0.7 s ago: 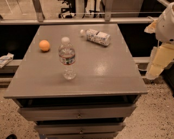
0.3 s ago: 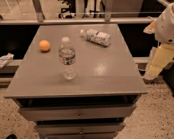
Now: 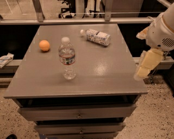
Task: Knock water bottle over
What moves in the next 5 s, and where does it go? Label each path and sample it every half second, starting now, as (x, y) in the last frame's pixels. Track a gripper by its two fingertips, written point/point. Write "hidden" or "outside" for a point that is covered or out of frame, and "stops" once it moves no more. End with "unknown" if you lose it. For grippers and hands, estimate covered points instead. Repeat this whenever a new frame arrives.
clear water bottle with red and green label: (67, 59) (67, 59) (67, 59) (67, 59) (67, 59) (67, 59) (67, 59) (67, 58) (72, 51) (79, 42) (86, 31)
robot gripper with yellow fingers: (138, 78)/(137, 36) (123, 77)/(126, 38) (109, 75)/(114, 40) (97, 73)/(104, 42) (83, 72)/(90, 40) (69, 71)/(78, 40) (64, 73)/(75, 43) (62, 69)/(69, 54) (66, 61)/(71, 51) (74, 51)/(78, 42) (82, 41)/(84, 33)

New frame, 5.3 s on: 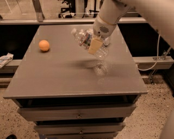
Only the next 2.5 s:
clear water bottle with red and green label: (91, 45) (93, 53) (92, 57) (94, 57) (97, 58) (97, 54)
robot gripper with yellow fingers: (91, 53)/(92, 43) (93, 61)/(94, 51) (93, 66)/(94, 55) (91, 68)/(93, 47) (89, 71)/(92, 40) (89, 71)/(94, 39)

